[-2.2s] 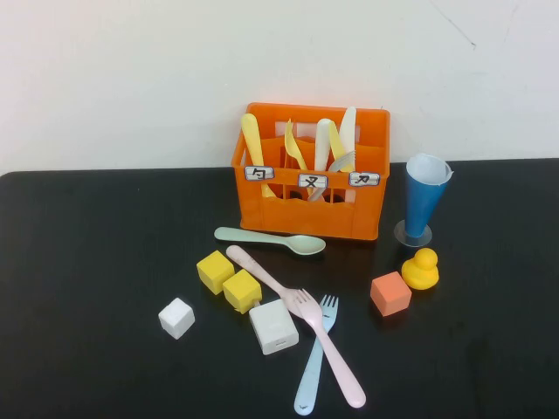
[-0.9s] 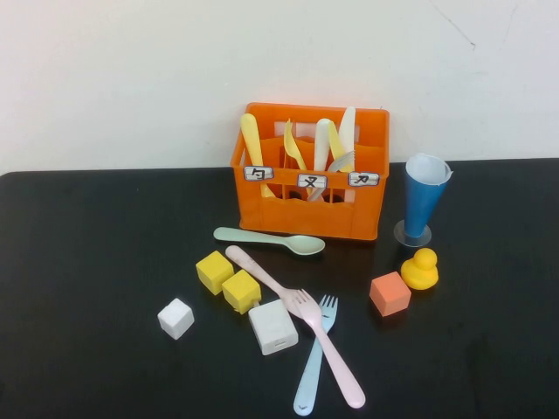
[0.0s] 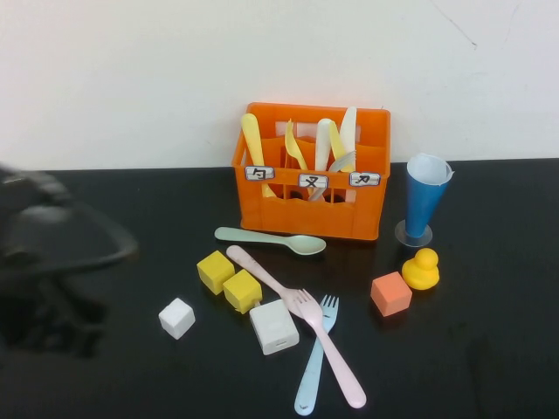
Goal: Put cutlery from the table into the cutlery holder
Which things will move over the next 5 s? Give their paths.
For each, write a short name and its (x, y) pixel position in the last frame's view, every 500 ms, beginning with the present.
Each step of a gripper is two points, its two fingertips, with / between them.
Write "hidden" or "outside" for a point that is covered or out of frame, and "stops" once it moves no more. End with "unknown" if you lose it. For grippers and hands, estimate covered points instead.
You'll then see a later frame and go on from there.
light blue plastic fork: (317, 354) (317, 354) (317, 354) (315, 353) (309, 354) (309, 353) (308, 353) (314, 322) (320, 292) (309, 216) (285, 102)
pink plastic fork: (330, 348) (330, 348) (329, 351) (327, 357) (320, 358) (325, 358) (330, 358) (332, 359) stops
robot's left gripper: (103, 311)/(103, 311) (294, 334)/(303, 340) (319, 320)/(354, 325) (311, 337)/(346, 339) (322, 354)/(348, 364) (299, 331)/(324, 341) (299, 342)/(321, 352) (304, 350)/(326, 361) (314, 346)/(322, 350) (313, 195)/(322, 198) (280, 94)/(289, 95)

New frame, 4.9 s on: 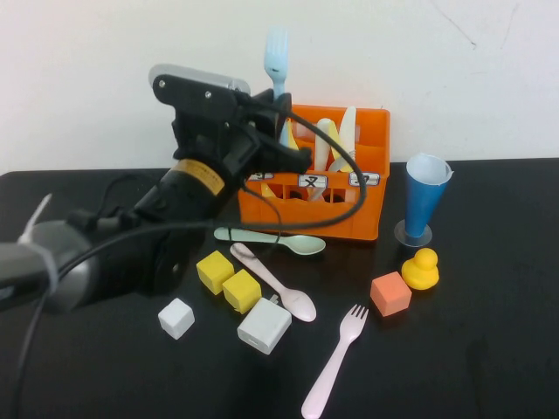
light blue plastic fork: (279, 100) (309, 110) (318, 153) stops
pink plastic fork: (335, 361) (335, 361) (335, 361) (335, 361) (335, 361) (334, 361) (334, 361) (340, 278) (346, 196) (311, 99) (307, 113)
robot's left gripper: (277, 99)/(286, 100) (312, 107)/(320, 109) (299, 100)/(329, 106) (289, 177)/(289, 178) (308, 365)/(340, 390) (321, 362)/(350, 388) (320, 359)/(348, 383) (334, 360)/(342, 367) (360, 210)/(370, 216) (302, 102)/(313, 104) (305, 120)/(320, 123)

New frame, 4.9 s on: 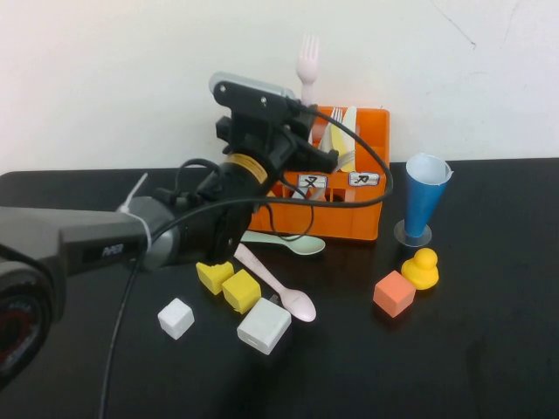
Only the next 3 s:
pink plastic fork: (307, 104) (308, 149) stops
robot's left gripper: (307, 112)/(317, 114) (300, 90)/(321, 95) (218, 119)/(219, 119) (102, 266)/(103, 266) outside outside outside

